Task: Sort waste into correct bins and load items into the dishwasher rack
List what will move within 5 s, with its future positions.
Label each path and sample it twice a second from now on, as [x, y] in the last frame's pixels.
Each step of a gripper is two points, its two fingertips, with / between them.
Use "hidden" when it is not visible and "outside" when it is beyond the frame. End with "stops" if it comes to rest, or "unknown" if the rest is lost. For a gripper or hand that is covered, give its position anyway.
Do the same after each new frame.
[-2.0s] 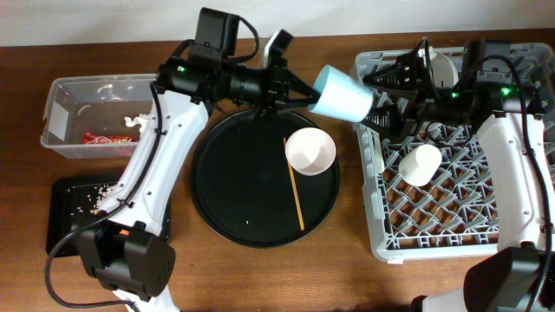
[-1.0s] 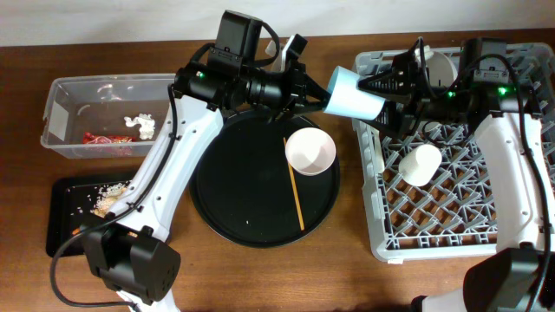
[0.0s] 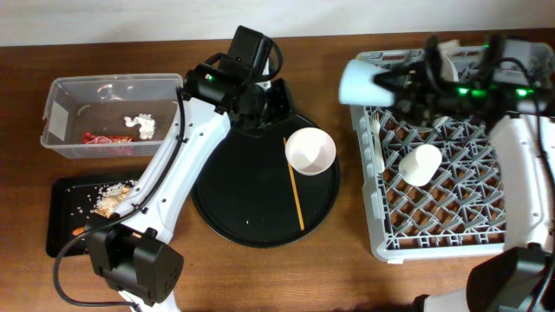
light blue cup: [365, 85] [484, 147] [469, 176] [467, 179] [470, 178] [470, 178] [470, 178] [470, 178] [471, 180] [470, 183] [470, 184]
pale pink bowl: [310, 151] [310, 151] [310, 151] [310, 151] [310, 151] [310, 152] [397, 88] [509, 96] [508, 111] [519, 133] [517, 145]
grey plate: [430, 91] [430, 91] [430, 91] hidden [430, 91] [430, 91] [430, 91] [430, 91] [433, 92] [440, 92] [442, 92]
robot's left gripper: [284, 116]/[294, 111] [266, 120]/[281, 114] [263, 123]/[281, 115] [171, 145]/[208, 117] [148, 155]/[184, 125] stops
robot's right gripper: [378, 82]/[381, 98] [482, 141]/[499, 158] [465, 149]/[502, 178] [367, 130]/[400, 133] [281, 159]/[302, 154] [289, 160]/[293, 159] [372, 75]/[372, 75] [515, 87]/[515, 87] [499, 102]/[499, 102] [553, 105]/outside [380, 150]/[391, 152]

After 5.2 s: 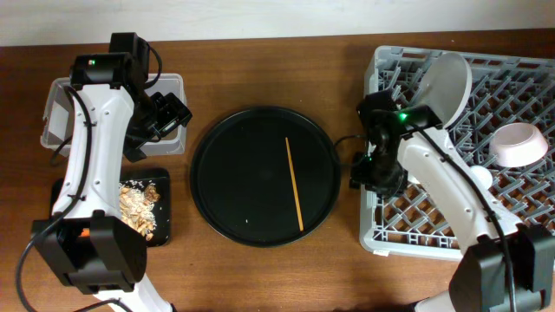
light blue cup: [470, 185] [475, 185] [480, 185] [481, 185] [481, 185] hidden [481, 185] stops
wooden chopstick: [294, 184] [294, 184] [294, 184] [294, 184] [367, 131] [409, 99] hidden hidden hidden hidden hidden
white cup: [421, 162] [426, 165] [430, 170] stops
robot's right gripper: [356, 187]/[380, 192] [378, 220]/[399, 222] [344, 162]/[373, 165] [277, 175]/[301, 170] [294, 170]/[294, 170] [407, 91]/[408, 91] [375, 113]/[410, 115] [383, 230]/[433, 236] [384, 186]/[427, 177] [385, 190]/[426, 188] [385, 190]/[426, 188]

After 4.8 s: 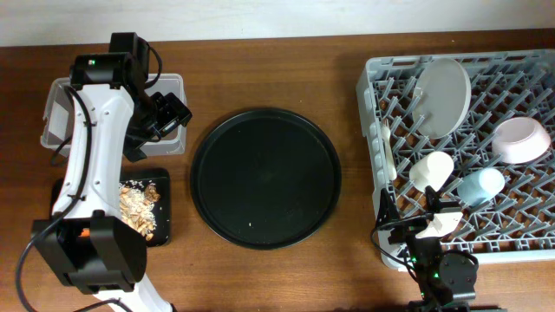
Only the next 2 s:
robot's left gripper: [147, 155]/[183, 125] [181, 144]/[224, 137] [133, 196]/[180, 192] [129, 201]/[177, 196] [129, 201]/[176, 196]

